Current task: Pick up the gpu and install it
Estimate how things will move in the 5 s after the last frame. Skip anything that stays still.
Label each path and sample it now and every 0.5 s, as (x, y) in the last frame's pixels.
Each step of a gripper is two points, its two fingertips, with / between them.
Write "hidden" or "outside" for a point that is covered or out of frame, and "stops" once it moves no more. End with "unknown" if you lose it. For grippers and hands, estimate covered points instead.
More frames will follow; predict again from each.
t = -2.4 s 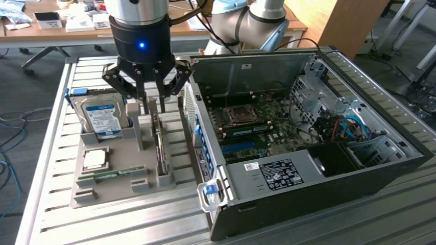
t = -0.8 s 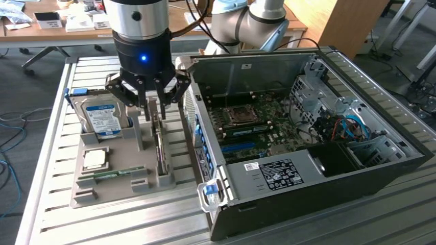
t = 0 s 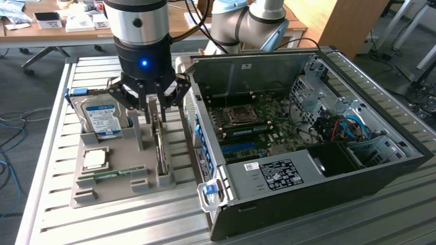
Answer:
gripper: (164, 120)/(150, 122) (164, 121)/(150, 122) (164, 122)/(150, 124) (164, 124)/(151, 126) (164, 125)/(150, 126) (163, 127)/(150, 128) (163, 129)/(149, 130) (163, 131)/(150, 132) stops

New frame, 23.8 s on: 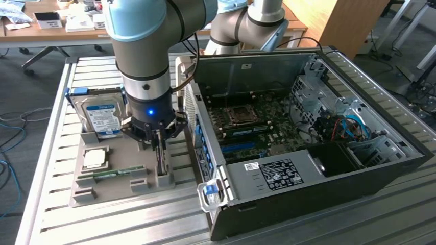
graphics card: (158, 143) (158, 142) (158, 141) (158, 140) (158, 139) (157, 136) (157, 133) (156, 129) (156, 125) (155, 120) (155, 116)
gripper: (164, 148)/(157, 149) (164, 148)/(157, 149) (164, 148)/(157, 149) (164, 147)/(156, 148) (164, 144)/(156, 145) (163, 141)/(155, 142) (163, 138)/(155, 139) (162, 135)/(154, 136) (162, 131)/(153, 132) (161, 126)/(153, 127) (161, 122)/(152, 123)

